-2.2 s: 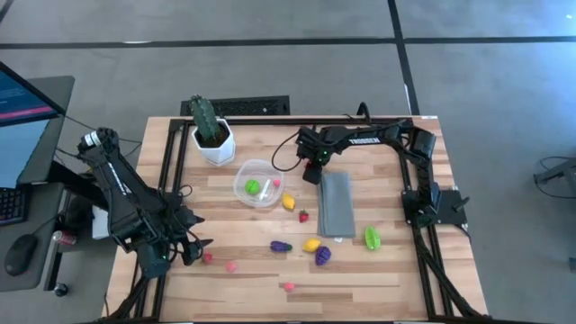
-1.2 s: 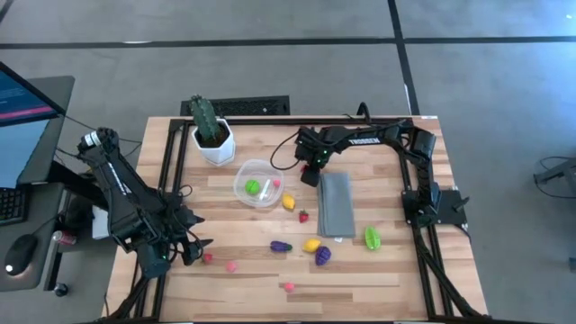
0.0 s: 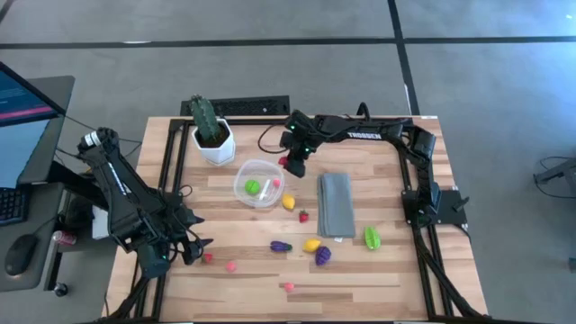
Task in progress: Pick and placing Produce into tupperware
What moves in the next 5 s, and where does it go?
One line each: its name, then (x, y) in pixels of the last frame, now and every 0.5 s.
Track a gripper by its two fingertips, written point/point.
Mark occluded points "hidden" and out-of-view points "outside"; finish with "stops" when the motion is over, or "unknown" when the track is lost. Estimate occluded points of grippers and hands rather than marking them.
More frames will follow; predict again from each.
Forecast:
red toy strawberry: (284, 161) (272, 173) (267, 173) (264, 169) (265, 172) (266, 175) (265, 170) (257, 177) (261, 176) stops
robot's right gripper: (283, 169)/(284, 163) (273, 181)/(273, 175) (266, 184)/(266, 178) (264, 177)/(265, 170) (265, 176)/(265, 169) (266, 183)/(267, 176) (265, 177)/(266, 171) (258, 182)/(260, 177) (263, 178)/(265, 172) (264, 181)/(267, 173) (274, 185)/(276, 175)

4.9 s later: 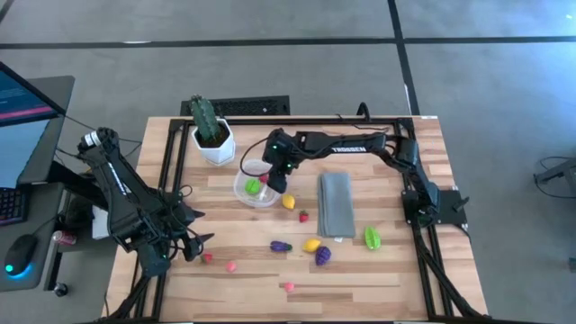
robot's left gripper: (205, 215)/(214, 234) (206, 215)/(214, 234) (205, 214)/(214, 233) (205, 198)/(214, 219) (205, 184)/(217, 203) (203, 178)/(216, 197) stops
robot's right gripper: (268, 184)/(271, 174) (302, 187)/(302, 177) (323, 181)/(324, 172) (349, 196)/(353, 188) (365, 222)/(370, 216) (379, 238)/(385, 237) (367, 241)/(375, 237) (367, 235)/(385, 230) (365, 237)/(385, 233) (362, 238)/(382, 233) (359, 241)/(379, 235)

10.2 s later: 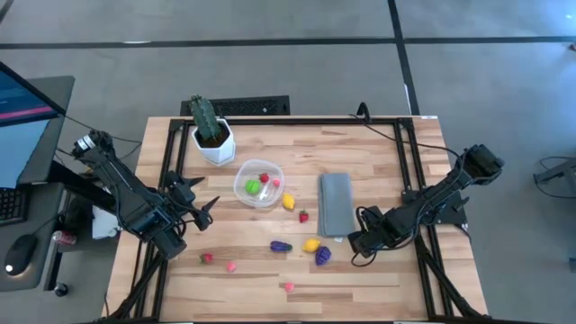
green toy starfruit: hidden hidden hidden (352, 203) (336, 186) (320, 175) (316, 192) (313, 208) stops
red toy strawberry: (303, 216) (303, 216) (303, 216) (303, 216) (303, 216) (302, 219) (297, 235) (293, 251) (295, 252) (300, 251) (301, 250)
robot's right gripper: (365, 240)/(374, 237) (368, 237)/(377, 234) (364, 225)/(373, 223) (351, 203)/(357, 201) (334, 186)/(338, 183) (313, 175)/(317, 172) (284, 175)/(287, 173) (271, 170)/(272, 167) (283, 170)/(284, 167) (288, 187)/(288, 184) (291, 198)/(294, 193)

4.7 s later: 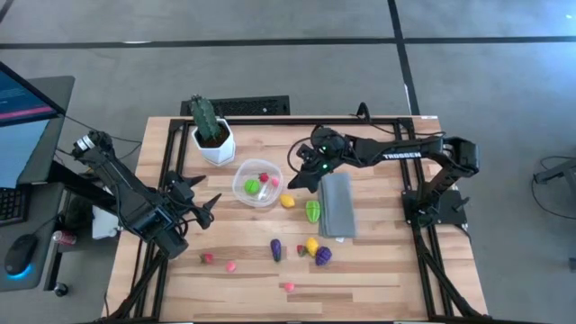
robot's right gripper: (288, 188)/(289, 185) (291, 203)/(298, 198) (300, 207)/(310, 203) (307, 206)/(319, 203) (309, 204)/(322, 202) (303, 212)/(316, 209) (303, 211)/(315, 207) (299, 206)/(311, 203) (301, 207)/(313, 203) (301, 206)/(312, 202) (298, 204)/(317, 200)

